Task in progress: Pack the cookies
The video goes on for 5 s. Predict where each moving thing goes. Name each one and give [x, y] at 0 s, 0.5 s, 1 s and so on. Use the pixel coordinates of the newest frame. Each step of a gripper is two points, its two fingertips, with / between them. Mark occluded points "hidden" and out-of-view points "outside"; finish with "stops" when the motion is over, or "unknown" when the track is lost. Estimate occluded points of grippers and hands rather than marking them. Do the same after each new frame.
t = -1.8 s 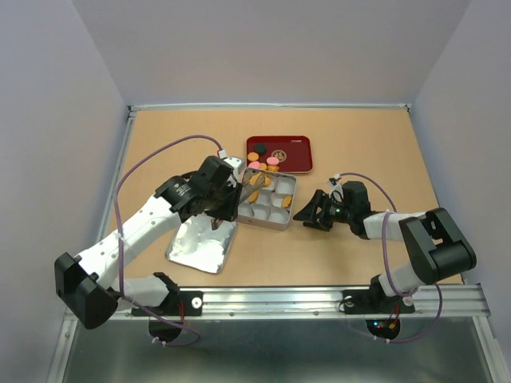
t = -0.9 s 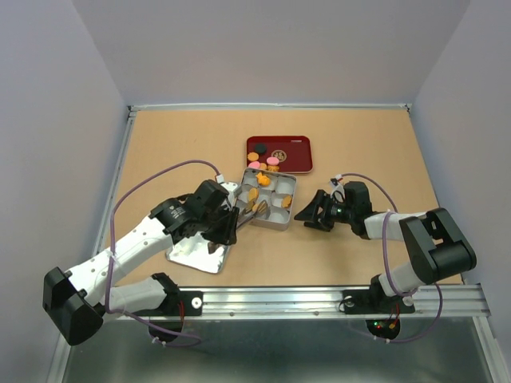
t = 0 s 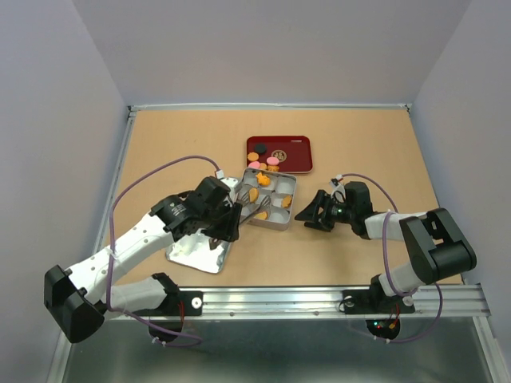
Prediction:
metal tongs: [236, 220] [248, 187] [248, 163] [249, 162] [249, 162] [247, 157] [245, 152] [245, 170] [243, 201] [245, 206] [244, 213]
round black cookie: [260, 148] [260, 148] [260, 148] [260, 148] [260, 148] [259, 141] [258, 134] [262, 151] [261, 183] [264, 188] [262, 195]
robot's left gripper: [225, 232]/[238, 236] [235, 198]/[248, 202] [241, 173]/[253, 177] [237, 172]/[247, 175] [240, 173]/[250, 176] [240, 173]/[249, 176] [238, 162]/[248, 165] [236, 195]/[246, 199] [231, 223]/[240, 226] [235, 219]/[244, 222] [234, 227]/[243, 230]

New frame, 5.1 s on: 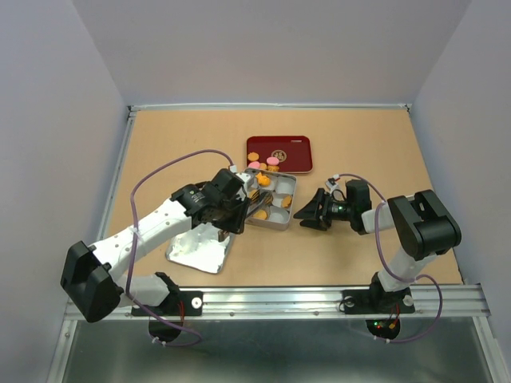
metal tongs: [244, 215] [241, 213] [240, 212] [244, 200] [238, 189] [226, 170] [216, 162] [218, 164] stops
robot's left gripper: [234, 227]/[243, 230] [230, 225]/[240, 228] [228, 224]/[240, 228] [232, 215]/[245, 218] [228, 204]/[240, 207] [218, 185]/[231, 186] [209, 175]/[222, 176] [209, 180]/[223, 179] [208, 175]/[226, 175] [207, 170]/[229, 169] [198, 166]/[222, 166]
robot's right gripper: [294, 217]/[300, 224] [294, 217]/[300, 224] [294, 216]/[301, 223] [294, 216]/[301, 223] [294, 216]/[301, 223] [308, 208]/[320, 213] [312, 196]/[325, 201] [313, 199]/[326, 204] [313, 202]/[326, 208] stops

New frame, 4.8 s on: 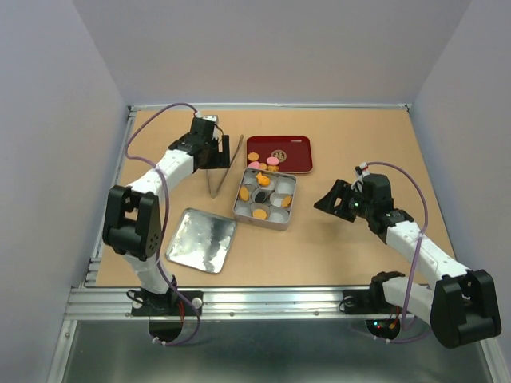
tin lid with rabbit picture: [201, 240] [201, 240] [201, 240] [201, 240] [203, 242] [210, 235] [214, 216] [213, 202] [213, 203] stops
robot's left gripper: [203, 165]/[226, 164] [202, 194]/[225, 194] [225, 230]/[244, 231] [227, 240]/[243, 241] [233, 241]/[235, 241] [235, 240]/[235, 240] [239, 201]/[239, 201] [237, 187]/[237, 187] [237, 192]/[237, 192] [239, 193]/[239, 193] [241, 194]/[241, 194]
robot's right gripper: [314, 205]/[327, 211] [313, 205]/[326, 211] [313, 204]/[326, 209] [313, 205]/[326, 210] [313, 206]/[326, 211] [312, 205]/[325, 211] [304, 194]/[318, 198] [291, 211]/[305, 213] [288, 198]/[301, 199] [284, 209]/[293, 210] [285, 208]/[292, 209]

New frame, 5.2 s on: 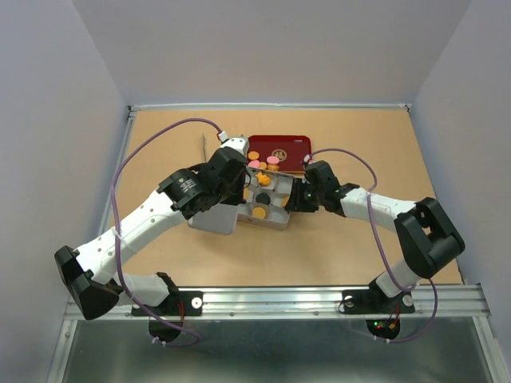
tin lid with rabbit picture: [216, 206] [218, 206] [225, 175] [232, 134] [243, 102] [259, 95] [259, 84] [260, 79] [265, 77] [275, 79] [299, 86]
robot's left gripper: [242, 194]/[242, 194] [243, 194]/[243, 194] [238, 151]/[238, 151] [226, 71]/[226, 71] [224, 87]/[224, 87] [238, 73]/[238, 73] [239, 65]/[239, 65] [238, 61]/[238, 61] [240, 62]/[240, 62] [247, 79]/[236, 68] [238, 112]/[228, 98]
robot's right gripper: [287, 207]/[294, 208] [292, 203]/[305, 204] [289, 164]/[308, 166] [325, 120]/[321, 130] [322, 111]/[311, 126] [291, 93]/[279, 110] [287, 73]/[272, 87] [285, 74]/[272, 87] [277, 74]/[271, 79] [277, 77]/[277, 77] [314, 74]/[312, 75]

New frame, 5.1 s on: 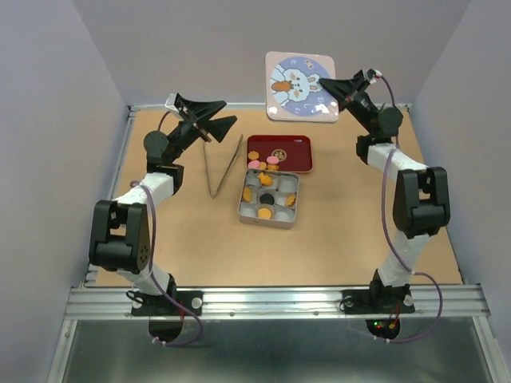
tin lid with rabbit picture: [302, 87] [312, 149] [299, 188] [290, 196] [287, 197] [286, 199] [286, 198] [283, 195] [276, 191] [271, 187] [267, 188]
robot's left gripper: [234, 116]/[224, 102] [205, 114]/[215, 112] [211, 162]/[224, 158] [223, 169]/[236, 166] [225, 182]/[238, 178] [233, 196]/[246, 192] [238, 207]/[250, 203] [240, 206]/[252, 203] [240, 204]/[252, 201] [231, 201]/[244, 198] [216, 197]/[228, 192]
robot's right gripper: [320, 80]/[318, 81] [327, 140]/[327, 141] [312, 183]/[312, 185] [302, 185]/[302, 187] [300, 187]/[300, 188] [299, 194]/[300, 200] [300, 192]/[300, 198] [299, 186]/[300, 196] [289, 173]/[290, 182] [281, 171]/[286, 178] [281, 174]/[287, 182]

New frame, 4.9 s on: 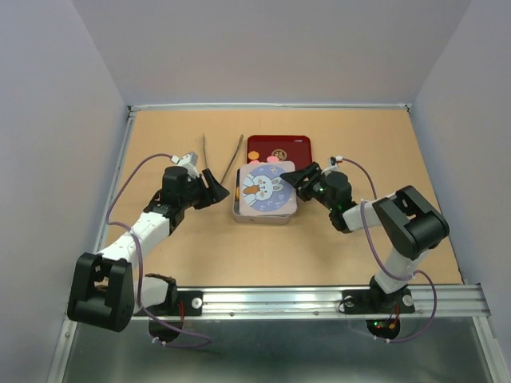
tin lid with rabbit picture: [267, 188] [267, 187] [270, 187] [274, 186] [281, 188] [284, 188] [285, 186] stops
square tin with paper cups: [261, 195] [261, 195] [263, 195] [267, 195] [275, 195] stops
oval orange cookie: [239, 192] [239, 192] [240, 192] [244, 192] [252, 191] stops
robot's right gripper: [281, 174]/[287, 182] [279, 171]/[285, 179] [280, 170]/[290, 179] [280, 167]/[294, 176] [283, 167]/[300, 176] [289, 168]/[308, 176] [296, 165]/[316, 173] [300, 167]/[313, 172] [304, 173]/[317, 178] [306, 159]/[319, 165] [302, 155]/[314, 161]

